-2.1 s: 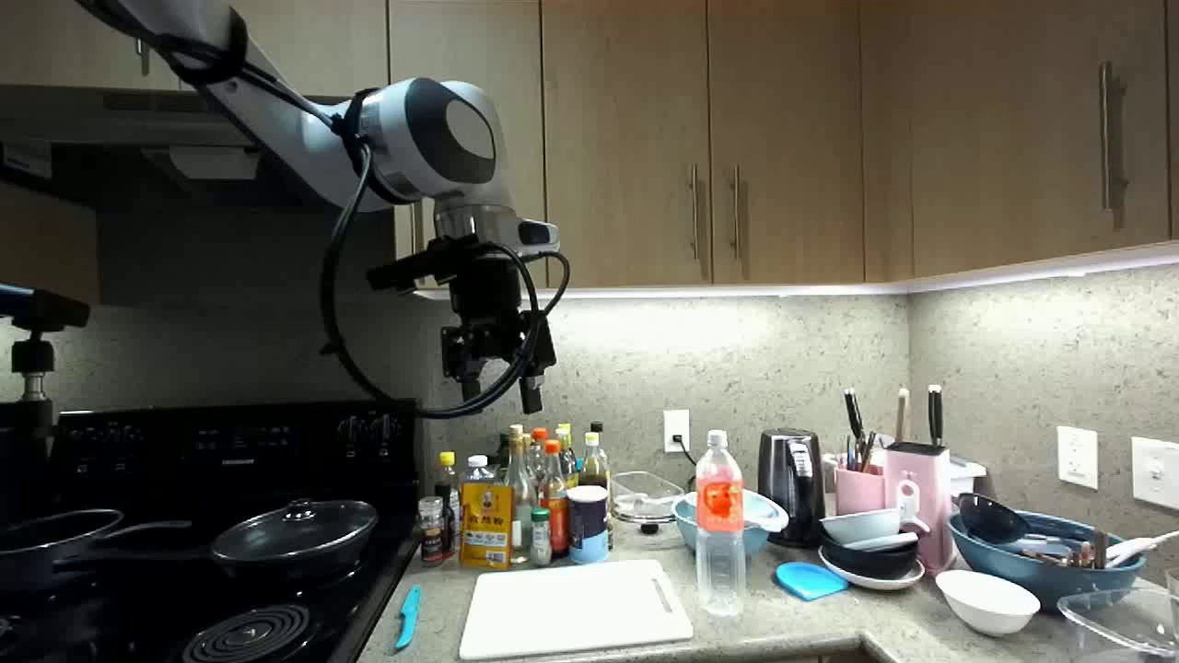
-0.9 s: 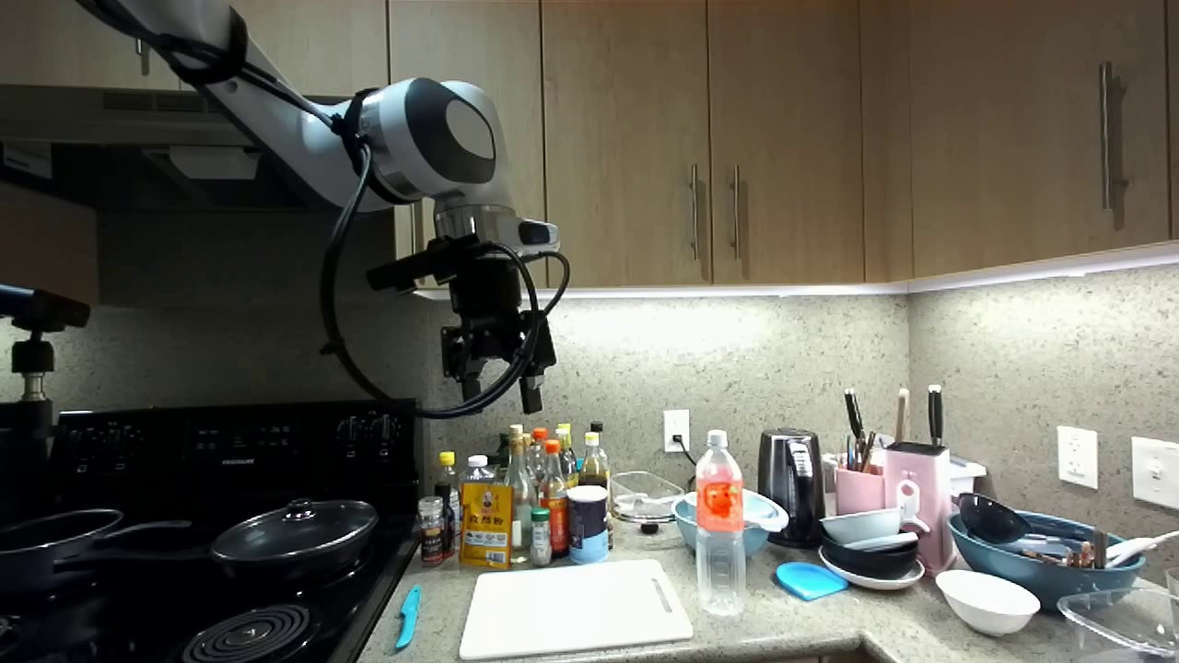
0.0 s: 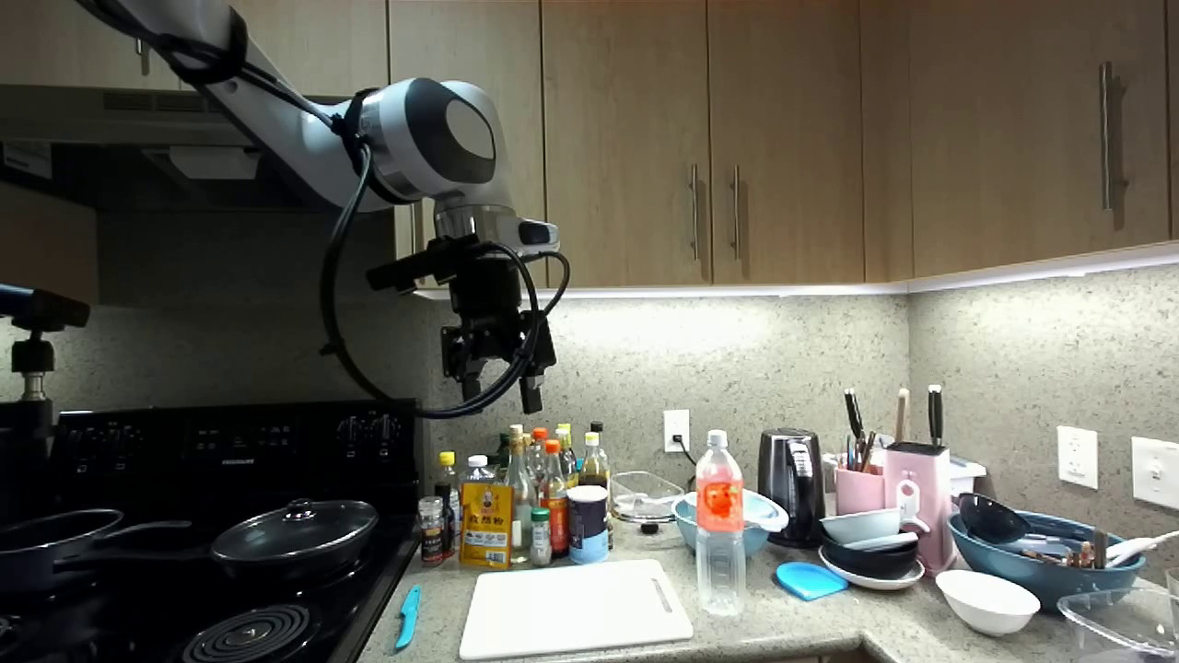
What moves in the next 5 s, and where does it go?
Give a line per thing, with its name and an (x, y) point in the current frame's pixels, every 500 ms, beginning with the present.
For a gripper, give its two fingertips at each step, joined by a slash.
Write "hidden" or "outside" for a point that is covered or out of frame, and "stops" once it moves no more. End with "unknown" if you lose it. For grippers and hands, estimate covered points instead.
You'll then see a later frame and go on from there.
gripper: (532, 413)/(479, 415) (530, 413)/(477, 415) (515, 411)/(462, 413) (507, 401)/(461, 400) (523, 391)/(487, 387) (526, 383)/(493, 378) (527, 385)/(494, 380) (544, 374)/(517, 364) (583, 348)/(562, 335) (606, 330)/(589, 314) (607, 342)/(590, 325)

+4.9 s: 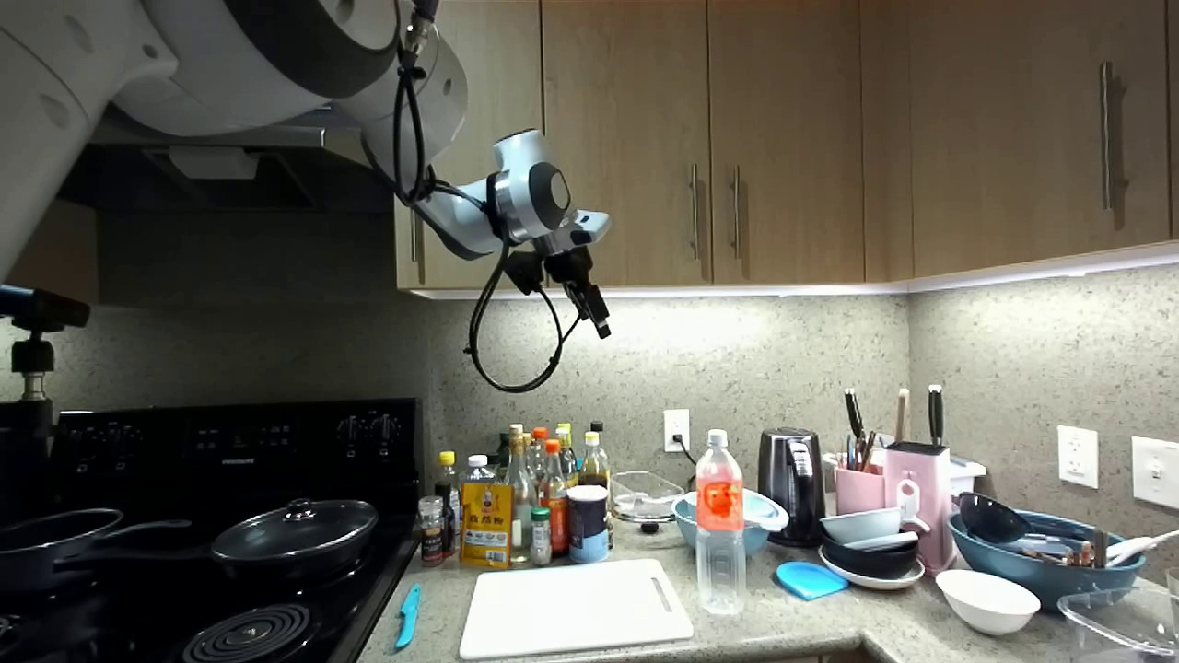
gripper: (605, 336)/(588, 320) (627, 382)/(610, 365) (650, 394)/(635, 376) (654, 382)/(639, 364) (678, 351)/(662, 334) (698, 340)/(684, 323) (696, 349)/(683, 331) (714, 364)/(704, 343) (734, 378)/(728, 359) (731, 409)/(728, 396) (718, 416)/(710, 404)

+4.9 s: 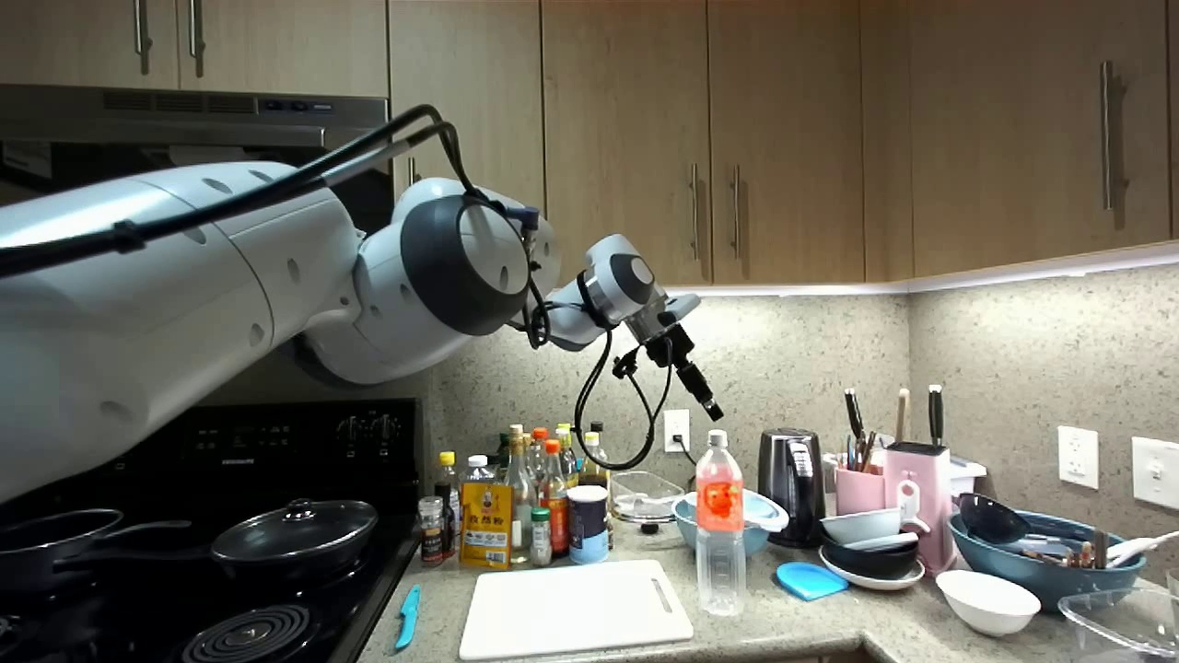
gripper: (720, 418)/(712, 406) (718, 416)/(710, 404) (719, 440)/(711, 428) (718, 450)/(708, 440) (721, 451)/(705, 446) (724, 452)/(706, 450) (723, 455)/(713, 455) (724, 453)/(709, 452) (723, 452)/(705, 452) (708, 459)/(687, 458) (706, 459)/(687, 457)

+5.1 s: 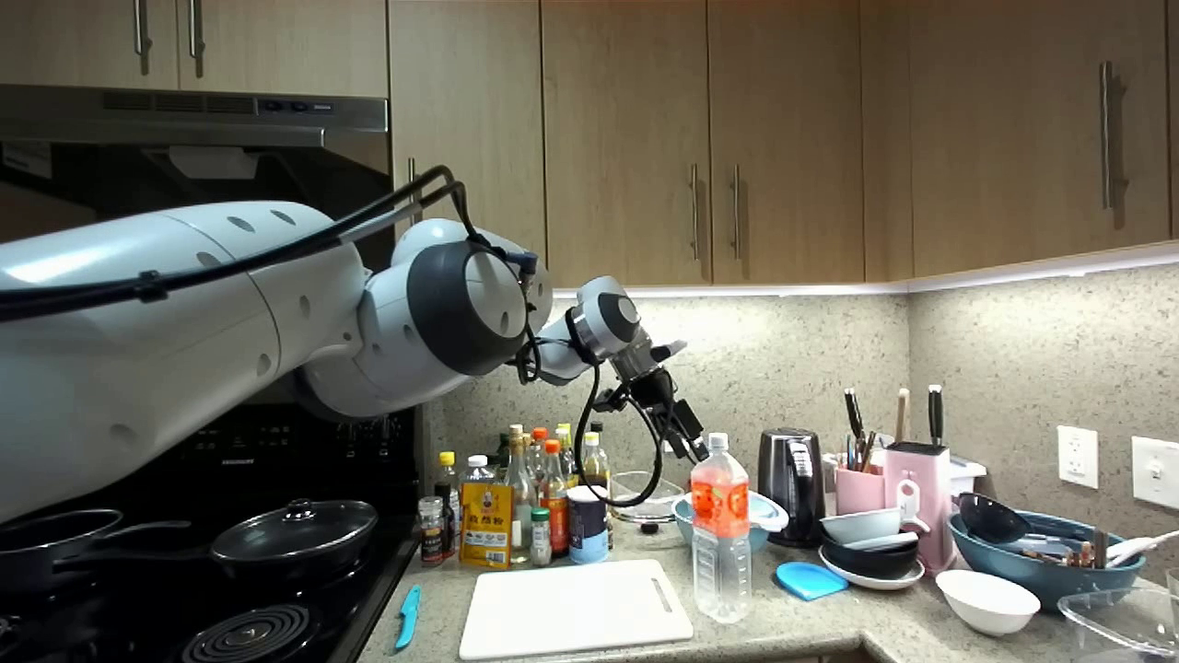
gripper: (705, 459)/(686, 456) (703, 457)/(688, 451) (704, 457)/(689, 451) (706, 452)/(694, 445) (706, 453)/(693, 446) (707, 449)/(694, 441) (710, 439)/(699, 430) stops

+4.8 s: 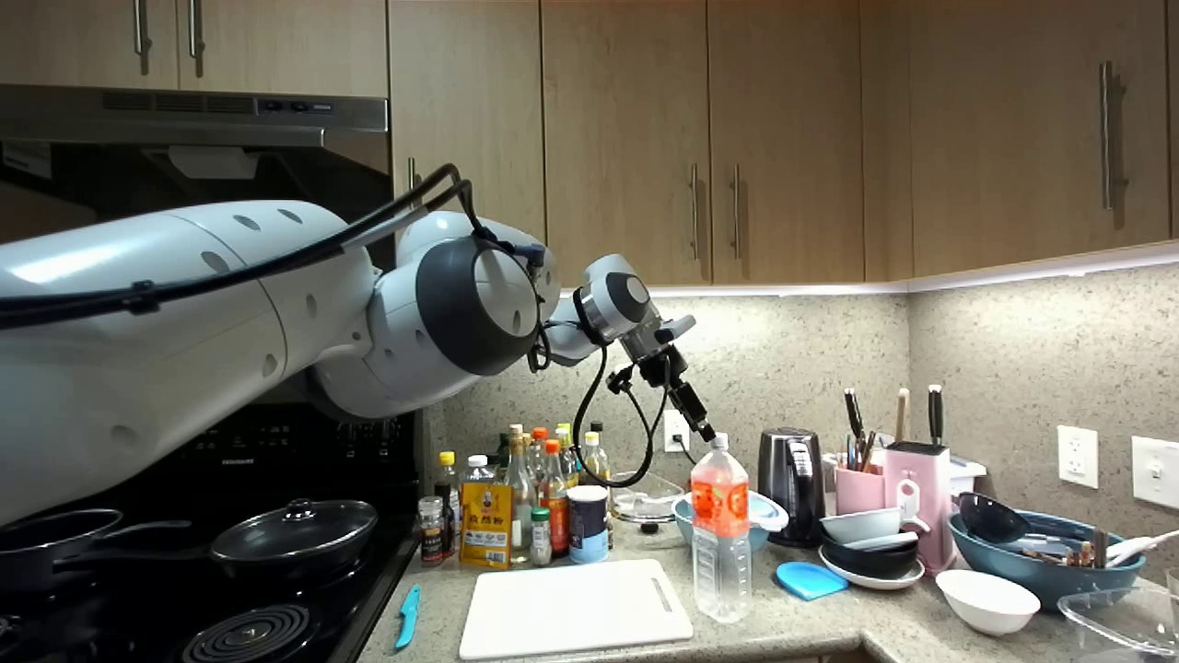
gripper: (712, 439)/(700, 430) (711, 440)/(700, 431) (712, 443)/(704, 436) (707, 442)/(704, 440) (707, 443)/(701, 437) (705, 443)/(697, 434) (700, 432)/(696, 418) (705, 427)/(707, 409) (706, 428)/(708, 410) (717, 438)/(718, 420) (723, 448)/(724, 430)

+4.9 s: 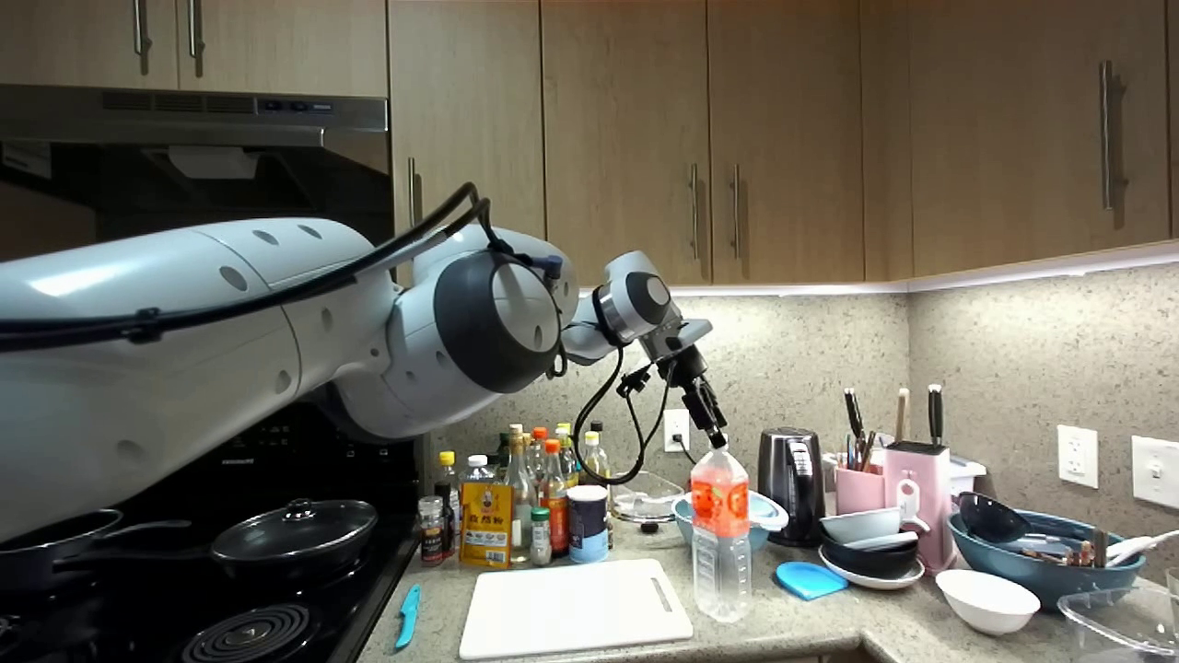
clear plastic bottle with orange label: (720, 532) (717, 534) (714, 535) (694, 542) (663, 552) (638, 560) stops
gripper: (722, 446)/(724, 428) (727, 460)/(728, 442) (730, 463)/(731, 453) stops

